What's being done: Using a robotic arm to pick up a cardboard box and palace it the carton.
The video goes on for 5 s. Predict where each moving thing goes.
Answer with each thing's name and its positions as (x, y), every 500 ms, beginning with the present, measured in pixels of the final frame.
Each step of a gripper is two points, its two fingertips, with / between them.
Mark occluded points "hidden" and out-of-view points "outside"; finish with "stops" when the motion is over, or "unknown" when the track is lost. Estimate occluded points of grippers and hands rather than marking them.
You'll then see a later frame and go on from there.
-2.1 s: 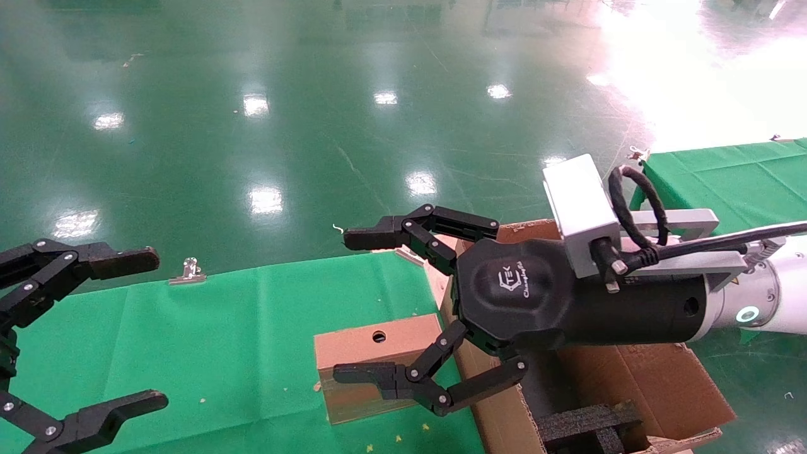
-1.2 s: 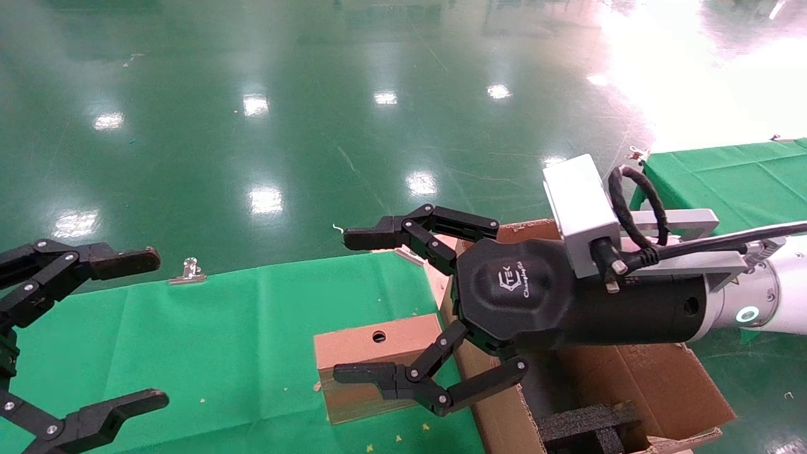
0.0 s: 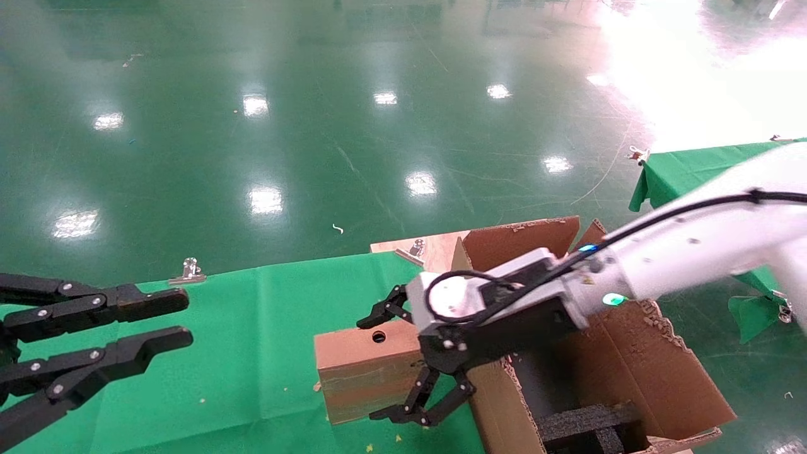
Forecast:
small brown cardboard box: (377, 367) (377, 367) (377, 367) (377, 367) (377, 367) (374, 356) (370, 343) (402, 189) (546, 177) (619, 237) (616, 262)
robot's left gripper: (68, 398)/(64, 353) (70, 379)/(69, 368) (70, 377)/(69, 370) (70, 381)/(68, 366) (65, 407)/(61, 346) (47, 443)/(41, 326) outside/(29, 319) stops
robot's right gripper: (357, 410)/(347, 338) (364, 381)/(349, 323) (378, 378)/(358, 325) (382, 380)/(361, 328) (379, 379)/(360, 332) (372, 372)/(361, 342) (362, 340)/(358, 318) (395, 183)/(406, 169) (532, 150)/(545, 139) (601, 217)/(616, 207) (601, 230)/(616, 221)

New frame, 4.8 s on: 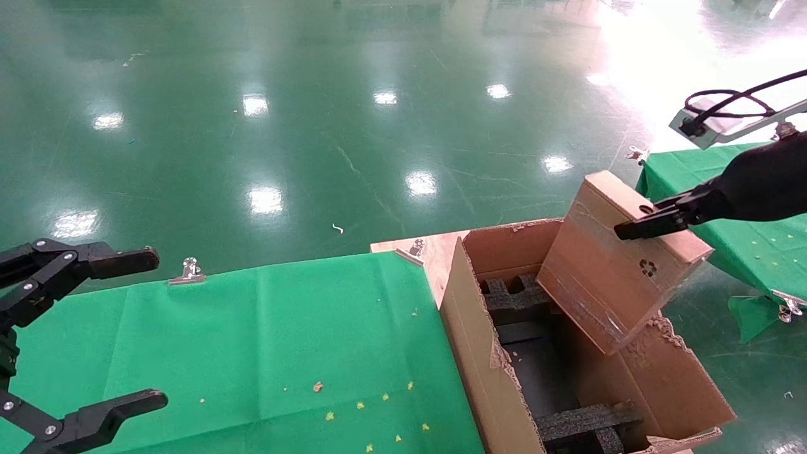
small brown cardboard box: (619, 261) (612, 264) (617, 280) (622, 297) (626, 312) (624, 324) (619, 334) (611, 344) (603, 351) (599, 355) (590, 358)
robot's right gripper: (602, 231)/(617, 221) (601, 235)/(617, 228) (612, 251)/(630, 245) (615, 271)/(633, 265) (615, 285)/(632, 279) (613, 299)/(630, 293) (607, 315)/(624, 308) (596, 332)/(612, 326) (584, 349)/(599, 342) (579, 354)/(593, 348) (579, 356)/(596, 348)

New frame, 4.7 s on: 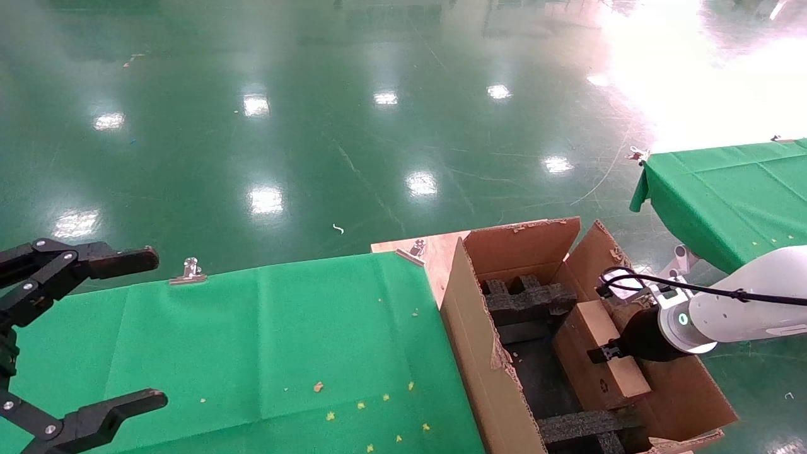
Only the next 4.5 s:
small brown cardboard box: (599, 356) (585, 360) (576, 362) stops
robot's right gripper: (579, 355)/(593, 349) (579, 355)/(599, 345) (568, 331)/(599, 317) (519, 241)/(556, 227) (463, 199)/(498, 188) (447, 200)/(481, 189) (408, 233)/(436, 210) (371, 272)/(393, 230) (346, 317)/(359, 249) (337, 361)/(342, 263)

